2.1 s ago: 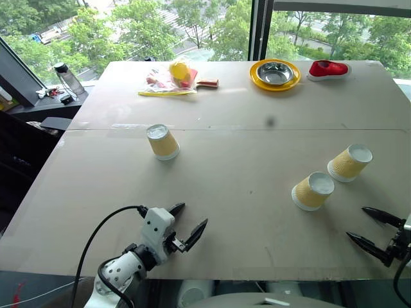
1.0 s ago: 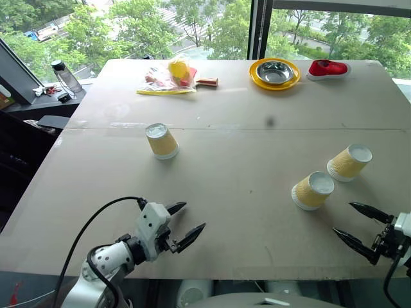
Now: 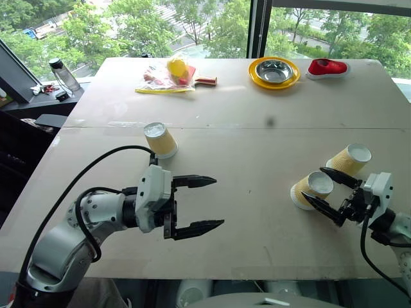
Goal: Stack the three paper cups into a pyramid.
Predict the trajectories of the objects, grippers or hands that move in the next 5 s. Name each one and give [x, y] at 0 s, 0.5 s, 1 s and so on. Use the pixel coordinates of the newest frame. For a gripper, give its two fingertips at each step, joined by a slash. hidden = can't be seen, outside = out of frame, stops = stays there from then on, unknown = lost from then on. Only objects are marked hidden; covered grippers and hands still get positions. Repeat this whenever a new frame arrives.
yellow paper cup: [312, 191] [292, 176] [262, 158] [220, 144] stops
yellow paper cup: [349, 163] [346, 161] [342, 158] [342, 158] [342, 158] [342, 158] [342, 158] [338, 158] [328, 158] [308, 150] [280, 143]
yellow paper cup: [162, 142] [158, 141] [153, 141] stops
left gripper: [217, 181]/[225, 221] [207, 174]/[219, 209] [192, 163]/[209, 192] [168, 151]/[190, 171] [176, 148]/[197, 169] [206, 149]/[222, 176] [236, 150]/[247, 184] [235, 150]/[245, 183] [229, 151]/[241, 182] [220, 149]/[234, 178] [205, 150]/[222, 176]
right gripper: [320, 168]/[301, 191] [297, 156]/[283, 175] [264, 139]/[252, 155] [219, 122]/[208, 139] [238, 121]/[221, 142] [301, 131]/[277, 144] [365, 141]/[332, 147] [354, 145]/[326, 149] [342, 142]/[312, 147] [323, 135]/[296, 142] [294, 130]/[271, 138]

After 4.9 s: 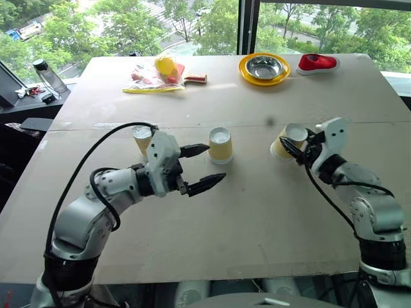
yellow paper cup: [289, 142] [246, 149] [243, 147] [247, 148] stops
yellow paper cup: [153, 141] [153, 141] [153, 141] [153, 141] [153, 141] [153, 141] [155, 140] [159, 139] [222, 106] [240, 118] [240, 119]
left gripper: [210, 147]/[227, 174] [184, 163]/[203, 187] [179, 158]/[200, 181] [156, 146]/[184, 162] [140, 137]/[170, 146] [137, 130]/[166, 134] [139, 129]/[166, 131] [143, 127]/[166, 126] [214, 85]/[234, 98] [238, 95]/[254, 112] [232, 82]/[249, 103]
right gripper: [303, 129]/[279, 137] [256, 133]/[236, 146] [251, 130]/[232, 144] [263, 138]/[246, 158] [280, 149]/[266, 175] [288, 149]/[277, 182] [288, 147]/[277, 182] [289, 145]/[277, 181] [302, 137]/[290, 174] [315, 139]/[299, 173] [325, 140]/[309, 173]

